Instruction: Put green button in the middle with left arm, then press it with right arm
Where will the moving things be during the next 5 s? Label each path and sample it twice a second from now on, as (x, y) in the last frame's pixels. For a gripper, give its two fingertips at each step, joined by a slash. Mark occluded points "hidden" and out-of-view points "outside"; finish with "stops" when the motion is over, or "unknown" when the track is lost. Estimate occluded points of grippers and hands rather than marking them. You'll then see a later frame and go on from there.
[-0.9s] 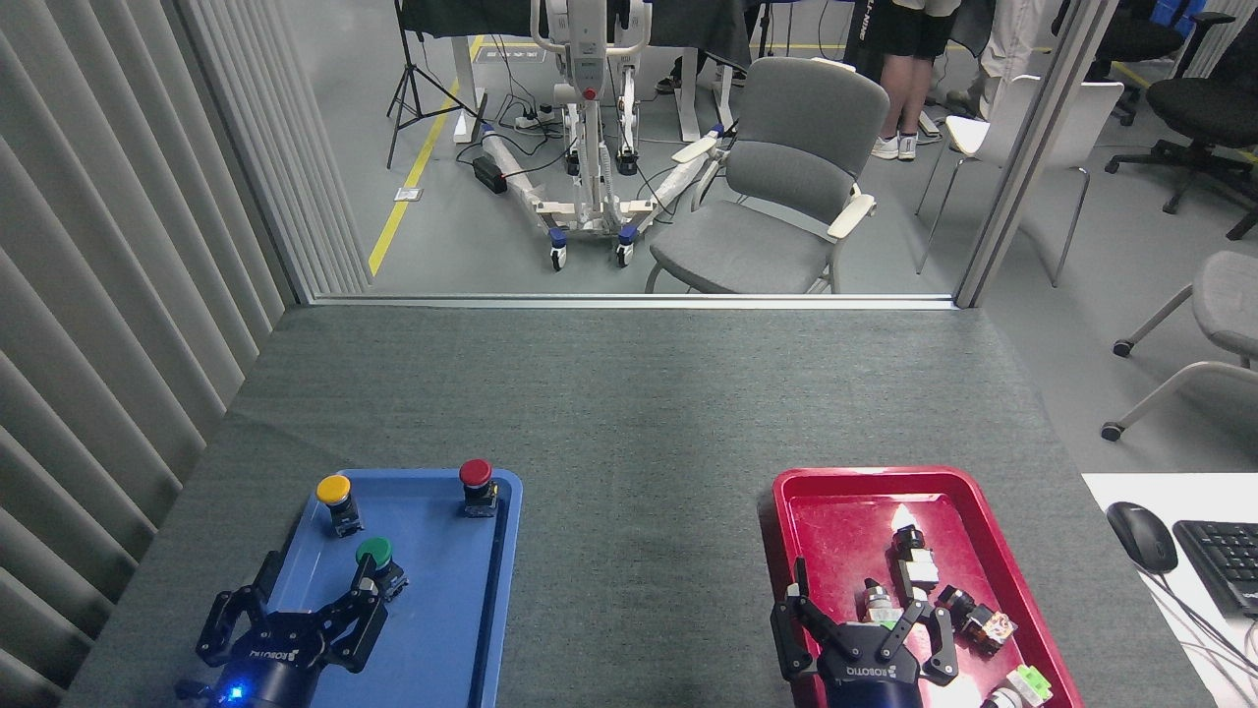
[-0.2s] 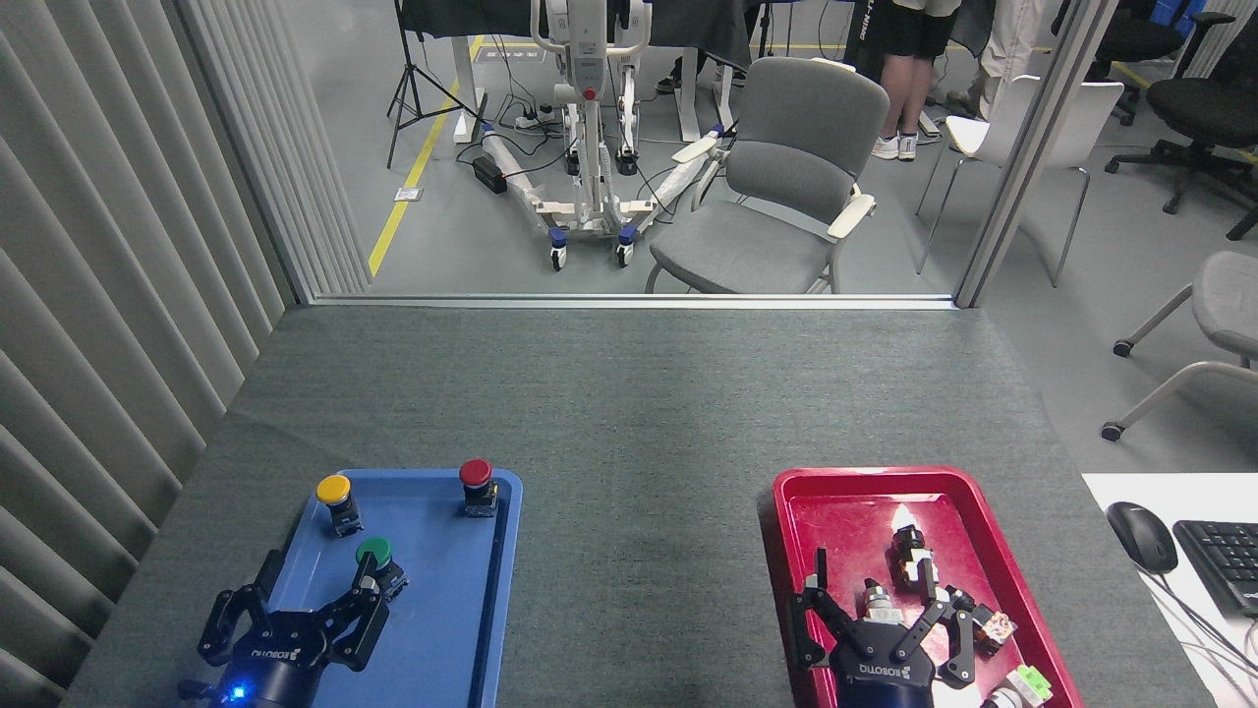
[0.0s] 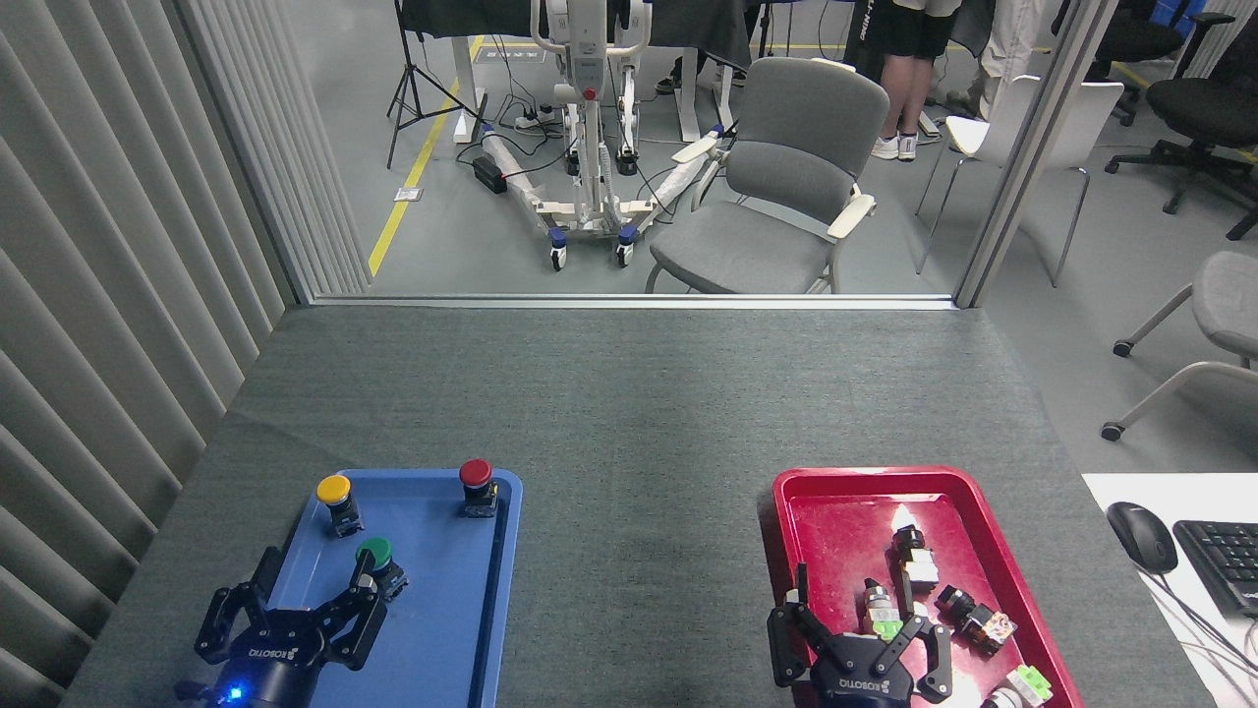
green push button: (381, 568) (381, 568) (381, 568) (381, 568) (381, 568) (390, 565) (530, 541) (611, 566) (628, 588) stops
robot's left gripper: (280, 544)/(365, 547) (279, 543)/(365, 546) (295, 560)/(379, 564) (336, 586)/(414, 588) (359, 557)/(426, 558) (388, 551)/(388, 551) (506, 498)/(506, 498) (639, 550)/(639, 550) (601, 560)/(666, 591) (549, 529)/(622, 561) (335, 546)/(423, 554)
robot's right gripper: (897, 574)/(804, 565) (890, 578)/(798, 569) (870, 578)/(781, 574) (873, 576)/(785, 569) (880, 579)/(792, 575) (897, 569)/(808, 570) (894, 563)/(805, 565) (892, 561)/(805, 564) (880, 564)/(794, 570) (803, 532)/(740, 540) (669, 521)/(669, 521)

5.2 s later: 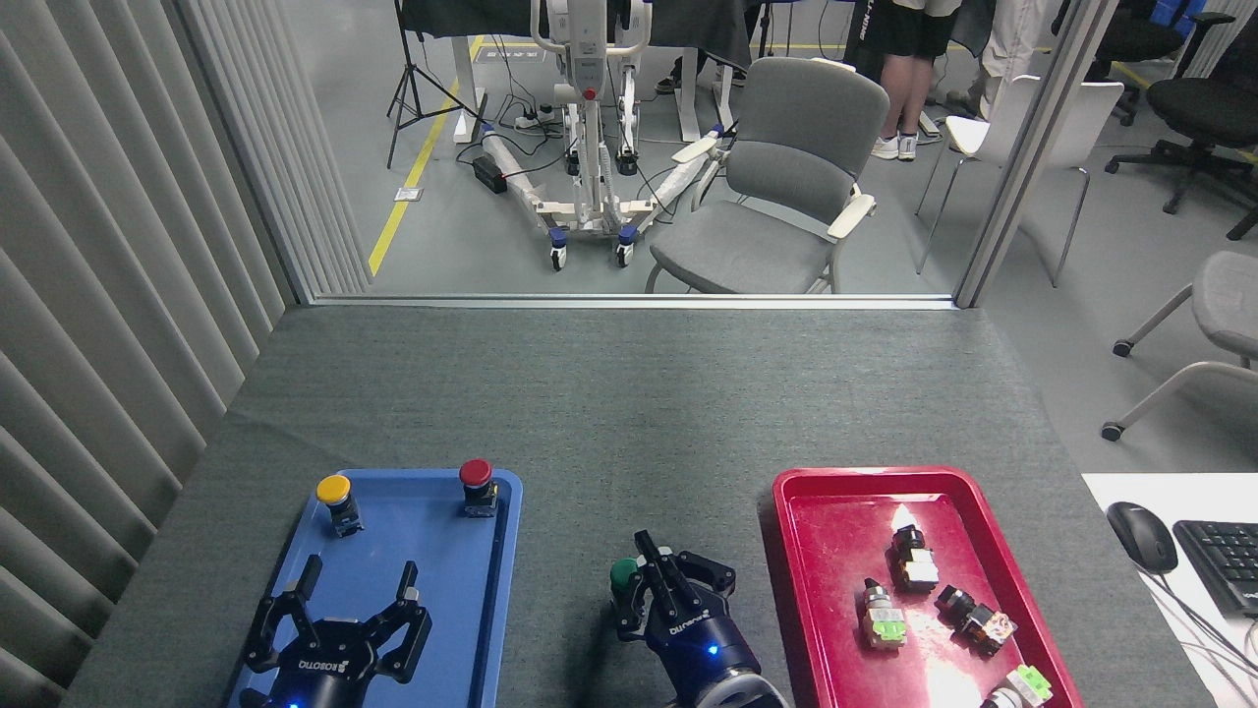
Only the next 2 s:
robot's left gripper: (319, 552)/(407, 558) (297, 555)/(386, 556) (276, 554)/(365, 548) (259, 548)/(349, 542) (246, 552)/(337, 544)
robot's right gripper: (639, 536)/(639, 536) (636, 563)/(629, 566) (713, 496)/(633, 515) (857, 532)/(771, 529) (890, 599)/(801, 591)

